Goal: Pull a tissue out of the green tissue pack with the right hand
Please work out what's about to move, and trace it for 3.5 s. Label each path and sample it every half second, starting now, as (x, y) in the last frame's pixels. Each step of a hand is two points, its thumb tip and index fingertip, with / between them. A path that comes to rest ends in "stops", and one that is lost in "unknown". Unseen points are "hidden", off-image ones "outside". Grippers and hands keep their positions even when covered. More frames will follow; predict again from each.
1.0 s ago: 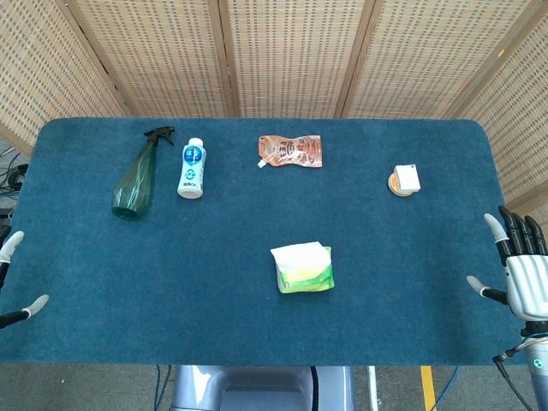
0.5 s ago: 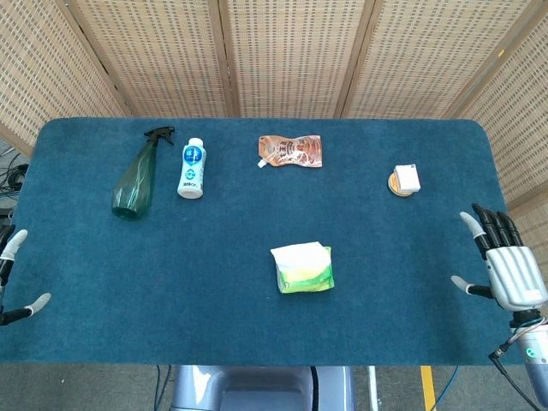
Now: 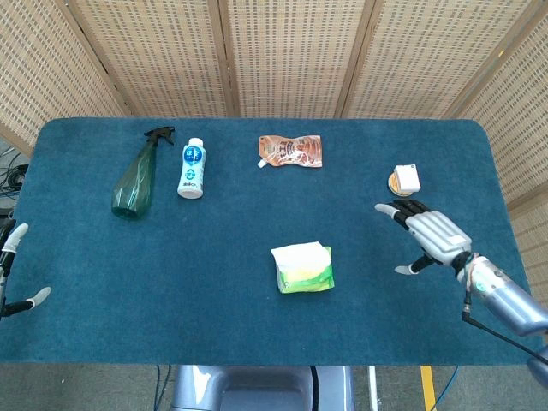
white tissue: (301, 256) (301, 256) (301, 256) (301, 257) (298, 258) (295, 245) (298, 182) (317, 187)
right hand: (396, 270)/(376, 206) (354, 263)/(333, 222) (329, 260)/(307, 233) (319, 259)/(305, 244) (311, 258)/(303, 246) (306, 241)/(299, 229) (326, 180)/(318, 162) (330, 177)/(328, 164)

